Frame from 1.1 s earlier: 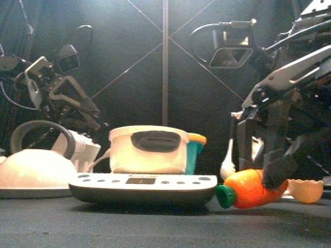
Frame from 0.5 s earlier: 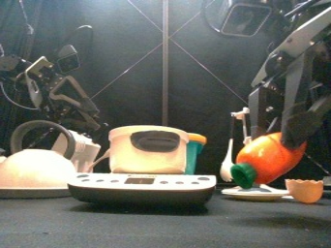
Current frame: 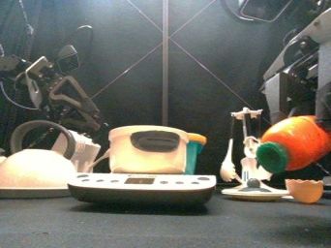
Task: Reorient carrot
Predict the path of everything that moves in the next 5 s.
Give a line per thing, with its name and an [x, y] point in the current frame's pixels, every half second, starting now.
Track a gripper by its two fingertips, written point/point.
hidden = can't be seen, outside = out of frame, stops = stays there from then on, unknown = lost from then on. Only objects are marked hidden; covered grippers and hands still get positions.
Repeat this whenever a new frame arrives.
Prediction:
orange toy carrot: [296, 144] [283, 147] [268, 147] [243, 140] [234, 139] [224, 139] [219, 138] [221, 139] [228, 143] [242, 152] [260, 166]
left gripper: [98, 114]/[99, 128] [98, 114]/[99, 128] [97, 116]/[97, 130] [94, 119]/[94, 133] [93, 120]/[93, 134] [91, 121]/[92, 135] stops
right gripper: [325, 129]/[287, 130] [301, 133]/[276, 134] [277, 134]/[265, 135] [248, 128]/[244, 130] [237, 128]/[237, 130] [227, 128]/[229, 130] [221, 129]/[225, 130] [222, 130]/[228, 131] [227, 135]/[235, 136] [236, 145]/[247, 145] [250, 160]/[263, 158]

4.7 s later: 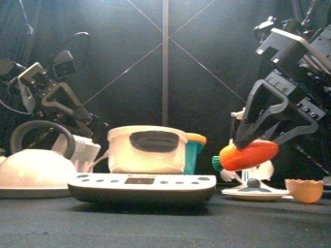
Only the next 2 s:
orange toy carrot: [247, 155] [268, 172] [289, 189] [292, 193] [291, 193]
right gripper: [239, 149]/[252, 149] [257, 166]/[270, 164] [276, 184]/[288, 179] [268, 183]/[293, 181] [253, 177]/[293, 179]

